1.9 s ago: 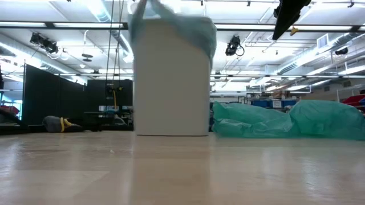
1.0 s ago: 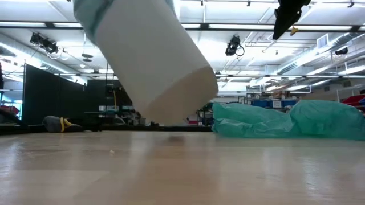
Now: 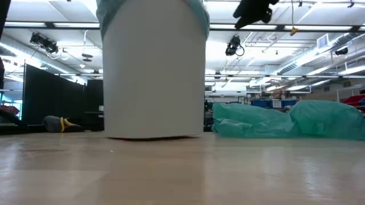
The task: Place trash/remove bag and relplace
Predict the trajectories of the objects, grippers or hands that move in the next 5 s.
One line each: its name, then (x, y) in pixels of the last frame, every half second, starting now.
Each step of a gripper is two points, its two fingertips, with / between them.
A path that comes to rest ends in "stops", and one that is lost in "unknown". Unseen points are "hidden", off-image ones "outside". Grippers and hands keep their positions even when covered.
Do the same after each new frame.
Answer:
white plastic trash bin: (154, 61) (155, 61) (149, 61) (146, 61) (153, 61) (156, 61) (127, 57) (94, 59) (135, 67) (158, 60) (144, 61)
filled pale green trash bag: (154, 43) (155, 43) (149, 40) (146, 39) (153, 39) (156, 37) (137, 31) (116, 24) (139, 24) (147, 23) (155, 20)
robot's right gripper: (233, 9)/(235, 19) outside outside/(205, 8) (202, 3)/(206, 10) outside/(214, 3) (215, 7)/(216, 10) (210, 14)/(212, 17) (203, 15)/(205, 17) (207, 20)/(208, 22) outside outside

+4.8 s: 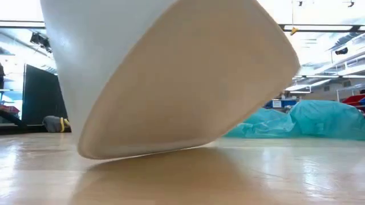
white plastic trash bin: (157, 57) (124, 67) (91, 77) stops
filled pale green trash bag: (145, 20) (169, 20) (193, 20) (157, 17) (163, 23) (209, 37) (183, 41) (163, 48) (160, 54) (181, 60) (190, 60)
robot's right gripper: outside outside outside outside outside outside outside outside outside outside (201, 6)/(206, 9)

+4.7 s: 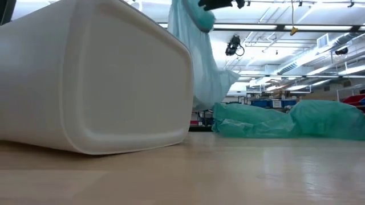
filled pale green trash bag: (193, 63) (188, 58) (183, 53) (178, 48) (191, 63) (207, 74) (181, 37) (157, 28) (152, 56) (150, 86) (149, 95)
empty green trash bag: (292, 121) (292, 121) (292, 121) (292, 121) (296, 121) stops
robot's right gripper: outside (203, 9)/(209, 11) outside (180, 0)/(185, 3) outside outside outside (231, 1)/(231, 1) outside (231, 0)/(231, 0) outside

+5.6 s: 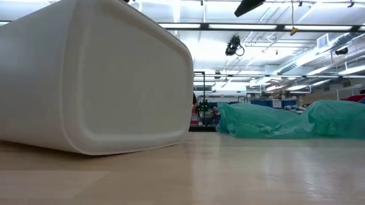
white plastic trash bin: (90, 77) (90, 77) (95, 77) (108, 75) (120, 73) (107, 69) (88, 65) (115, 56) (98, 58) (96, 59) (94, 60)
robot's left gripper: (114, 27)/(117, 20) (84, 43)/(88, 37) (70, 26)/(76, 19) (66, 55)/(73, 45) (94, 55)/(97, 44) (115, 2)/(115, 0) outside outside outside outside outside
robot's right gripper: (232, 6)/(234, 7) (237, 11)/(238, 12) (238, 11)/(237, 12) (239, 11)/(238, 13) (239, 12)/(238, 13) (239, 14)/(240, 14) stops

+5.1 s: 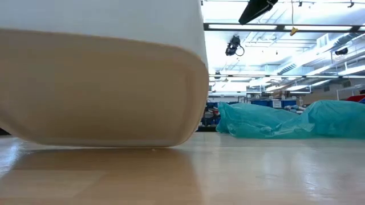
white plastic trash bin: (94, 60) (119, 61) (149, 58) (149, 48) (140, 60) (136, 61) stops
robot's right gripper: (237, 15)/(239, 16) (237, 15)/(239, 16) (237, 15)/(239, 17) (237, 15)/(239, 17) (238, 17)/(239, 19) (238, 18)/(239, 19) (237, 18)/(239, 19) (239, 27)/(242, 28) (249, 83)/(249, 82) (255, 99)/(255, 100) (246, 101)/(245, 102)

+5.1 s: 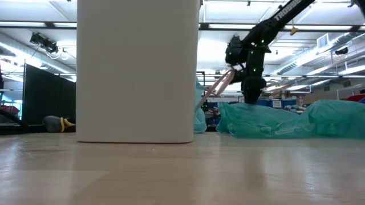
empty green trash bag: (298, 121) (298, 121) (276, 110) (272, 111) (279, 121) stops
robot's right gripper: (246, 105)/(246, 105) (250, 104)/(250, 104) (237, 46)/(237, 46) (248, 18)/(248, 19) (256, 72)/(260, 75) (272, 100)/(278, 101) (282, 110)/(287, 111) (293, 121)/(297, 121) (292, 105)/(292, 105) (271, 62)/(271, 62) (287, 100)/(292, 101)

